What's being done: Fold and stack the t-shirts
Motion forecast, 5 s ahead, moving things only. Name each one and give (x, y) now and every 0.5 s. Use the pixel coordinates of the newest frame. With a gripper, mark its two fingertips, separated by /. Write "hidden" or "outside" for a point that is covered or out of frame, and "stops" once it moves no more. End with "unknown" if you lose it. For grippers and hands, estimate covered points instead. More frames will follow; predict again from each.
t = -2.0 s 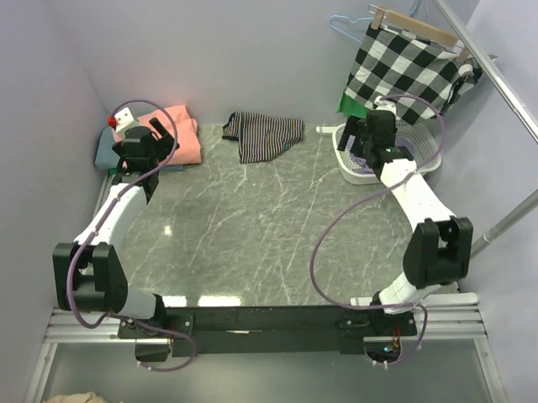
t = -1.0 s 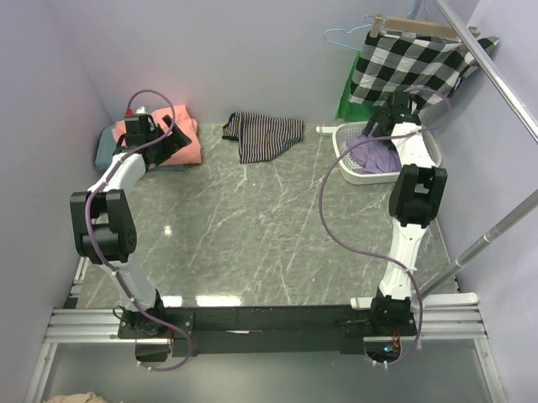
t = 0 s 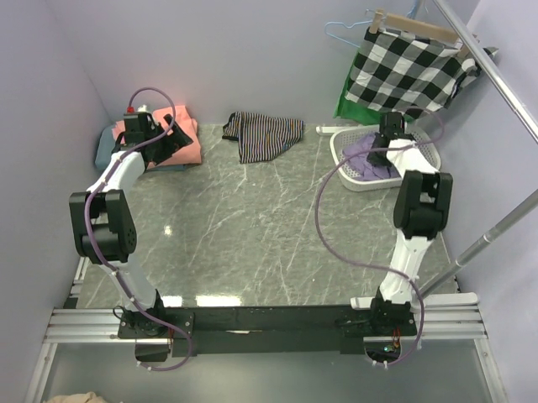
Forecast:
purple t-shirt: (374, 158) (372, 149) (309, 168) (268, 267) (263, 277) (263, 277) (263, 277) (263, 277) (263, 277) (255, 263) (245, 244)
robot's left gripper: (172, 154)/(191, 140) (174, 154)/(193, 140) (173, 151)/(192, 137) (176, 157)/(195, 143) (225, 177)/(244, 169) (223, 182)/(243, 173) (219, 184)/(240, 175) (218, 220)/(242, 212) (212, 248)/(235, 237) (229, 264)/(238, 260) (224, 227)/(224, 227)
robot's right gripper: (374, 162)/(374, 162) (362, 103)/(362, 103) (334, 83)/(334, 83) (287, 163)/(305, 159) (311, 156)/(328, 159) (318, 166)/(336, 172) (317, 172)/(337, 176) (281, 226)/(299, 221) (262, 271)/(278, 262) (262, 265)/(265, 263) (277, 238)/(279, 238)

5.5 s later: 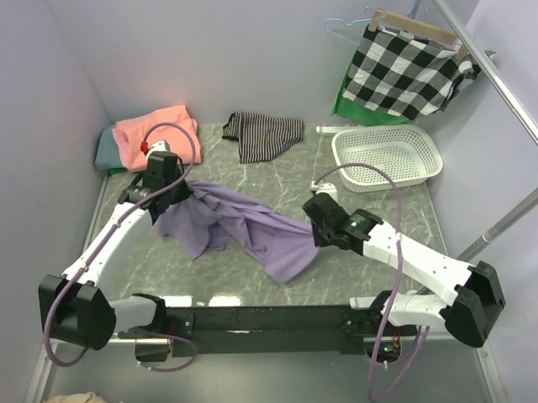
purple t-shirt: (235, 227) (249, 222) (291, 234) (301, 242) (302, 242) (304, 242) (305, 242) (296, 231) (268, 208) (262, 214) (272, 229)
robot's left gripper: (187, 190)/(187, 190) (171, 180)/(175, 178) (151, 156)/(167, 151) (180, 211)/(195, 202) (161, 211)/(180, 194) (153, 212)/(172, 193) (149, 212)/(167, 193) (148, 211)/(166, 192) (150, 212)/(169, 192) (159, 208)/(178, 189) (169, 208)/(188, 190)
robot's right gripper: (320, 236)/(320, 236) (346, 221)/(346, 221) (365, 194)/(372, 195) (300, 202)/(321, 197) (230, 200)/(247, 191) (203, 217)/(218, 207) (218, 215)/(219, 214) (224, 182)/(224, 182) (225, 115)/(225, 115) (315, 150)/(318, 149) (299, 192)/(317, 188)

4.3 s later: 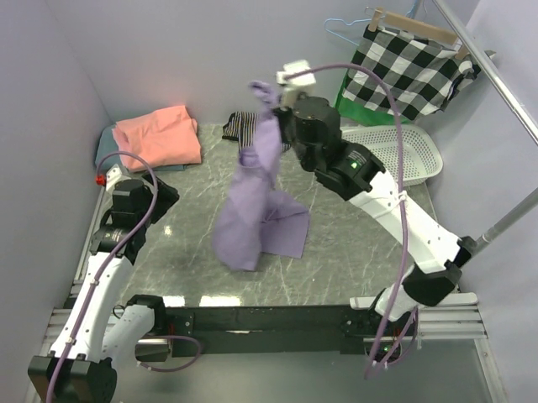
purple t-shirt: (257, 207) (272, 229) (272, 229) (272, 229) (272, 229) (272, 229) (272, 229) (272, 229) (287, 211) (299, 198) (299, 200)
robot's left gripper: (155, 209)/(174, 190) (168, 208)/(187, 190) (169, 207)/(188, 189) (168, 208)/(188, 190) (168, 208)/(188, 190) (168, 208)/(188, 191) (168, 208)/(188, 191) (169, 209)/(189, 192) (174, 208)/(194, 192) (217, 222)/(236, 213) (244, 238)/(266, 238)
robot's right gripper: (284, 110)/(284, 110) (315, 195)/(333, 191) (277, 207)/(292, 202) (272, 208)/(284, 206) (281, 210)/(281, 210) (273, 206)/(282, 204) (272, 211)/(280, 209) (274, 205)/(274, 205) (295, 160)/(295, 160) (332, 127)/(332, 127) (332, 130)/(332, 130)

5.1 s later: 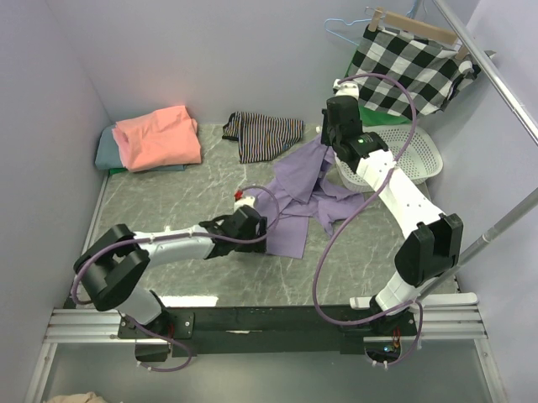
purple t-shirt: (299, 200) (301, 199) (291, 182) (253, 212) (254, 272) (256, 287) (256, 287) (256, 287) (256, 287) (267, 280) (272, 258)
robot's left gripper: (244, 243)/(266, 244) (259, 239)/(259, 239) (205, 184)/(205, 184) (142, 174)/(144, 174) (179, 177)/(184, 177) (222, 229)/(246, 233) (235, 280)/(253, 289) (230, 294)/(251, 303) (232, 297)/(251, 305) (242, 292)/(242, 292) (219, 227)/(222, 227)
robot's right gripper: (331, 130)/(331, 130) (330, 131)/(330, 131) (349, 129)/(349, 129) (374, 173)/(374, 173) (352, 162)/(352, 162) (318, 174)/(320, 174) (293, 251)/(300, 249) (295, 277)/(302, 274) (287, 281)/(296, 277) (290, 260)/(290, 260) (313, 202)/(313, 202)

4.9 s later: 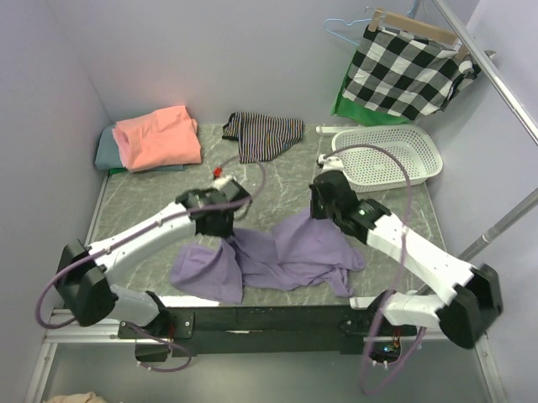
purple t-shirt: (271, 260) (282, 244) (283, 243) (283, 243) (283, 243) (283, 243) (282, 242) (277, 239) (265, 226) (258, 217) (258, 217)
robot's left gripper: (221, 232)/(225, 232) (211, 171)/(219, 171) (213, 221)/(233, 222) (231, 258)/(250, 260) (232, 253)/(232, 253) (237, 255)/(247, 256) (235, 250)/(235, 250) (218, 223)/(218, 223) (191, 147)/(197, 145) (173, 178)/(200, 169) (178, 240)/(202, 226)
robot's right gripper: (312, 204)/(312, 204) (304, 147)/(305, 147) (287, 172)/(304, 172) (278, 211)/(294, 209) (280, 214)/(296, 212) (283, 219)/(299, 218) (288, 227)/(301, 226) (293, 232)/(301, 231) (295, 228)/(305, 227) (304, 217)/(317, 216) (297, 226)/(308, 224)

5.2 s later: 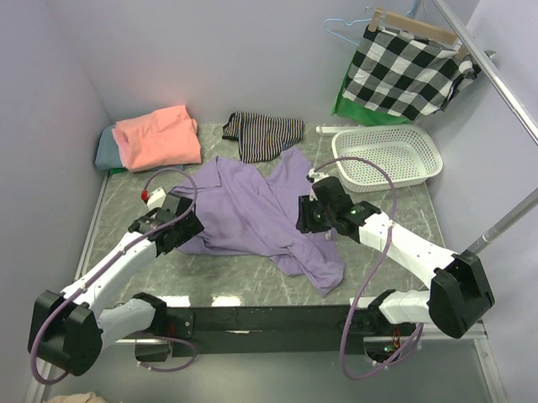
purple t-shirt: (258, 217) (258, 217) (258, 217) (261, 218) (257, 224) (252, 228) (251, 228) (250, 228) (250, 228) (248, 228) (245, 226)
robot's left gripper: (175, 243)/(197, 228) (181, 249)/(195, 238) (187, 245)/(190, 242) (207, 261)/(207, 261) (190, 281)/(196, 276) (179, 243)/(206, 225) (185, 211)/(208, 198) (191, 200)/(212, 190) (201, 194)/(202, 193) (184, 188)/(184, 188) (165, 174)/(165, 174)
robot's right gripper: (296, 226)/(308, 225) (295, 228)/(306, 226) (294, 229)/(305, 226) (299, 228)/(310, 226) (307, 227)/(316, 226) (315, 215)/(330, 215) (301, 179)/(313, 180) (300, 182)/(312, 182) (300, 184)/(312, 185) (300, 184)/(311, 185) (302, 179)/(313, 180)

